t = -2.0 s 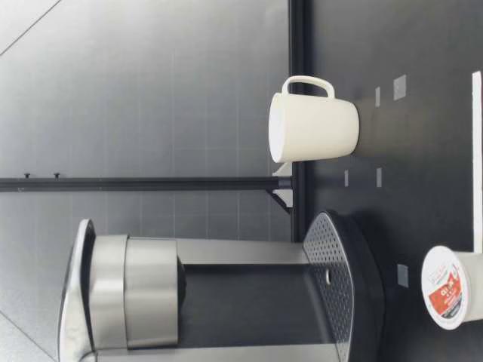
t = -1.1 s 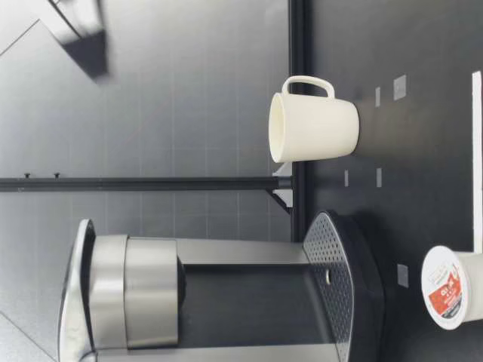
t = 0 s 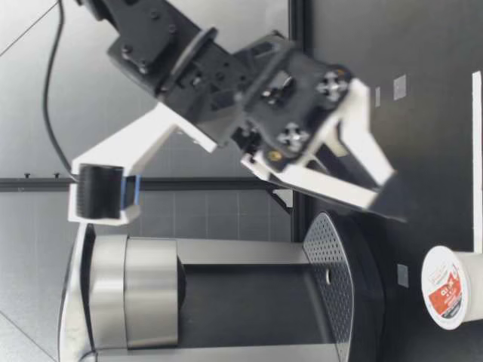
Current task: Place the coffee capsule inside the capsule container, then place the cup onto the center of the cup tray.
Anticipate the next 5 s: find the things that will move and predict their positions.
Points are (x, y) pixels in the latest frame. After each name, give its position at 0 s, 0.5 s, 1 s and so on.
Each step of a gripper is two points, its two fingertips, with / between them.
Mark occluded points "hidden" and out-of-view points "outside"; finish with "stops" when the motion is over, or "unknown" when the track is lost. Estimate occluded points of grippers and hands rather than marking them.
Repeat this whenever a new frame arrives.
white coffee capsule with red label: (459, 287) (459, 287) (459, 287) (459, 287) (459, 287) (460, 292) (432, 290) (326, 214) (281, 174) (277, 150) (279, 140)
right gripper: (409, 216)/(383, 207) (454, 244)/(418, 230) (480, 265)/(438, 248) (481, 292)/(452, 270) (481, 305)/(469, 287) (481, 311)/(472, 296) (438, 304)/(426, 291) (316, 217)/(312, 212) (267, 170)/(267, 171) (265, 144)/(264, 148) (267, 134)/(267, 139)
left gripper: outside outside outside outside outside outside outside (115, 292)/(112, 289) (134, 285)/(132, 280) (124, 270)/(123, 266) (111, 261)/(109, 257)

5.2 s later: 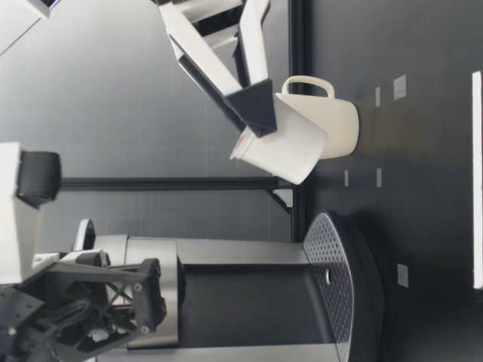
white coffee capsule with red label: (280, 140) (279, 140) (279, 140) (278, 140) (264, 142) (249, 144) (226, 149) (212, 156) (194, 162) (68, 178) (24, 210)
silver coffee machine lid with handle: (92, 293) (90, 293) (89, 293) (87, 293) (75, 295) (63, 297) (51, 299) (41, 303) (36, 305) stops
silver capsule holder: (149, 293) (149, 293) (149, 293) (149, 293) (148, 293) (147, 293) (142, 289) (136, 283) (133, 278) stops
right gripper: (268, 134)/(267, 138) (267, 134)/(267, 138) (267, 134)/(266, 139) (266, 134)/(266, 139) (252, 136)/(252, 140) (237, 137)/(238, 142) (210, 143)/(214, 146) (195, 149)/(200, 153) (177, 156)/(183, 158) (46, 178)/(63, 175) (5, 216)/(20, 211)
left gripper: (106, 259)/(104, 256) (99, 256)/(97, 253) (92, 254)/(89, 251) (85, 251)/(82, 248) (57, 262)/(54, 259) (30, 273)/(27, 271) (4, 295)/(2, 292) (0, 313)/(0, 310) (0, 318)/(0, 315) outside outside

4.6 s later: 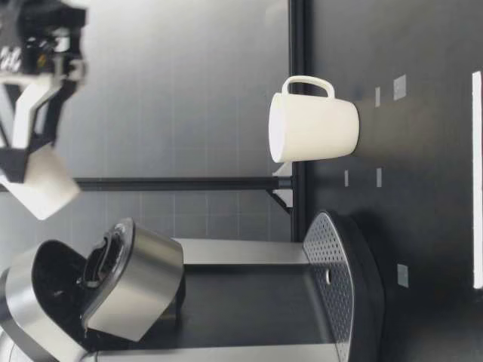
white coffee capsule with red label: (38, 181) (21, 217) (57, 232) (73, 244) (87, 255) (96, 258) (100, 260) (103, 262) hidden hidden hidden
silver coffee machine lid with handle: (36, 305) (36, 305) (36, 305) (36, 305) (36, 305) (36, 305) (36, 305) (40, 304) (50, 301) (60, 298) (70, 295)
silver capsule holder: (133, 278) (133, 278) (133, 278) (133, 278) (133, 278) (133, 278) (133, 278) (135, 280) (140, 285) (144, 291) (149, 293)
right gripper: (15, 183)/(35, 179) (3, 225)/(17, 219) (43, 243)/(51, 238) (62, 257)/(70, 250) (79, 270)/(86, 261) (81, 273)/(89, 261) (57, 249)/(66, 238) (37, 222)/(45, 213) (22, 192)/(26, 184) (6, 161)/(8, 155) (0, 135)/(0, 129)
left gripper: outside outside outside outside outside outside outside outside outside (3, 345)/(0, 342) (10, 321)/(7, 319)

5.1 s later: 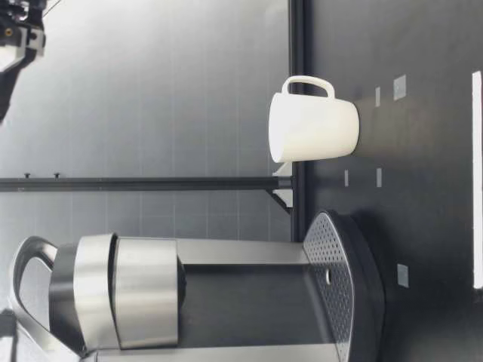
silver coffee machine lid with handle: (72, 294) (83, 293) (92, 293) stops
right gripper: (0, 130)/(0, 124) (0, 112)/(0, 106) (0, 130)/(0, 126) (81, 117)/(86, 114) (165, 73)/(161, 78) (225, 70)/(220, 80) (254, 76)/(248, 86) (282, 82)/(275, 92) (307, 88)/(299, 97) (311, 92)/(306, 97) (310, 99)/(307, 103)
left gripper: (13, 314)/(9, 311) (35, 291)/(32, 288) (50, 268)/(45, 265) (22, 281)/(18, 277) (38, 314)/(35, 311) (25, 330)/(22, 325) stops

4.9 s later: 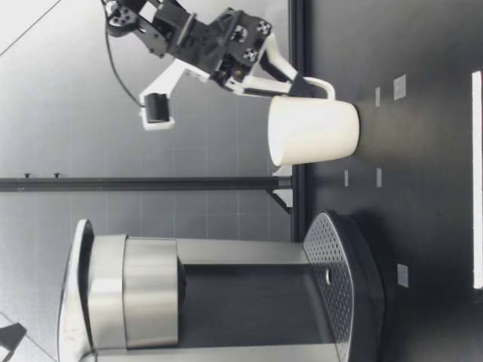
white mug: (312, 126) (297, 154) (284, 184) (278, 221) (279, 242) (286, 253) (291, 261) stops
right gripper: (313, 94)/(309, 98) (299, 120)/(295, 123) (286, 148)/(283, 151) (281, 189)/(282, 191) (281, 210)/(284, 210) (284, 218)/(288, 216) (287, 225)/(293, 220) (277, 204)/(288, 209) (254, 167)/(258, 166) (242, 148)/(244, 146) (234, 134)/(236, 133)
left gripper: (25, 330)/(22, 325) (22, 329)/(19, 325) (19, 331)/(16, 327) (17, 340)/(14, 335) (16, 344)/(13, 340) (17, 346)/(14, 342) (18, 348)/(15, 343) (15, 333)/(12, 329) (26, 310)/(23, 306) (39, 301)/(36, 297) (51, 294)/(49, 291)

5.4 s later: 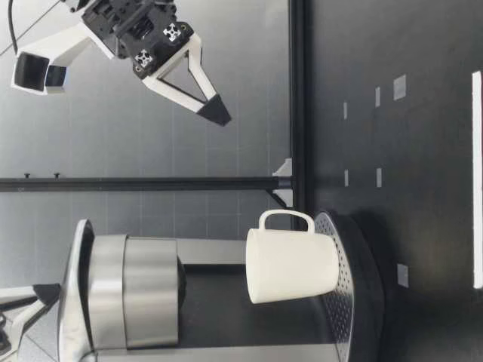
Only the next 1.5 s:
left gripper: (60, 290)/(59, 286) (53, 285)/(52, 281) (49, 276)/(47, 271) (58, 271)/(56, 266)

